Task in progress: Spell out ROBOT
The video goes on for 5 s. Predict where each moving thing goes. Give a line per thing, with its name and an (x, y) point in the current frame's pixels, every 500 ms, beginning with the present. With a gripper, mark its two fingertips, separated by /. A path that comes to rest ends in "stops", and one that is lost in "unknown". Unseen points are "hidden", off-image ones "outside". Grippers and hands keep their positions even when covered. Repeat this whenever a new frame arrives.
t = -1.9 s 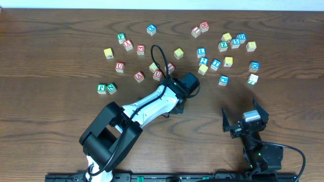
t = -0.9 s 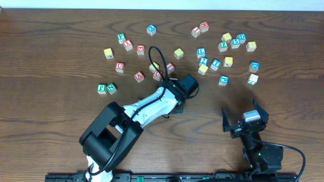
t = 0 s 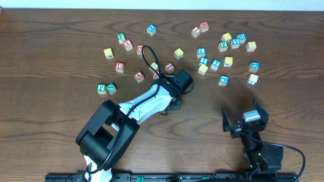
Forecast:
robot's left gripper: (163, 104)/(169, 104) (163, 104)/(169, 105) (163, 105)/(168, 105) (160, 108)/(166, 108) (159, 104)/(164, 104) stops

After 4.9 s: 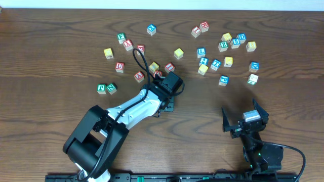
robot's left gripper: (157, 104)/(166, 104) (156, 105)/(165, 105) (157, 102)/(166, 102) (156, 90)/(169, 94) (148, 79)/(164, 82) (124, 73)/(140, 75) (98, 70)/(124, 72) (77, 71)/(107, 71) stops
robot's right gripper: (223, 108)/(250, 100) (223, 108)/(250, 100) (223, 108)/(250, 100) (223, 108)/(250, 100) (223, 108)/(250, 100) (223, 108)/(250, 100) (223, 108)/(250, 100) (223, 108)/(250, 100) (219, 109)/(244, 98) (204, 53)/(224, 51) (181, 55)/(203, 49)

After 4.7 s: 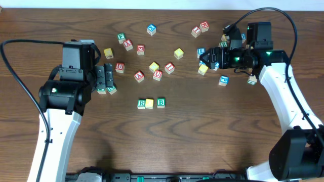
robot's right gripper: (200, 57)/(218, 56) (178, 50)/(200, 45) (181, 55)/(200, 49) (173, 55)/(191, 48) (173, 55)/(188, 49) (174, 57)/(187, 52) (178, 54)/(181, 53) (181, 57)/(185, 55) (190, 57)/(194, 55) (186, 81)/(190, 79) (180, 111)/(184, 111)

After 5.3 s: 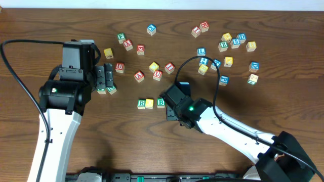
robot's right gripper: (174, 110)/(178, 110) (173, 109)/(177, 109) (171, 104)/(175, 104) (170, 104)/(174, 104) (169, 104)/(175, 104) (168, 104)/(175, 104) (169, 105)/(175, 105) (168, 105)/(176, 105) (166, 95)/(175, 95) (197, 62)/(208, 64) (215, 56)/(228, 63)

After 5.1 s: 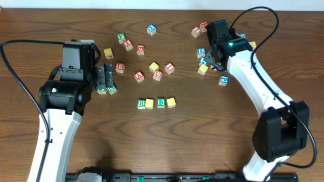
robot's right gripper: (213, 57)/(225, 65) (216, 59)/(226, 67) (215, 61)/(224, 68) (216, 64)/(220, 67) (220, 57)/(224, 59) (206, 64)/(211, 64) (186, 98)/(190, 97) (181, 103)/(185, 103) (179, 101)/(183, 101) (177, 104)/(181, 104) (177, 104)/(182, 104)

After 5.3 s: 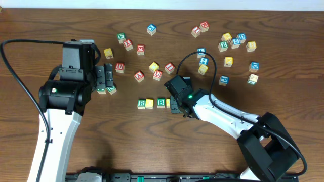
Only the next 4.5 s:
robot's right gripper: (178, 105)/(182, 104) (176, 104)/(184, 104) (173, 97)/(181, 97) (196, 96)/(196, 96) (188, 106)/(188, 106) (182, 106)/(182, 106) (181, 104)/(181, 104) (184, 104)/(184, 104) (195, 100)/(195, 100) (203, 96)/(227, 92)

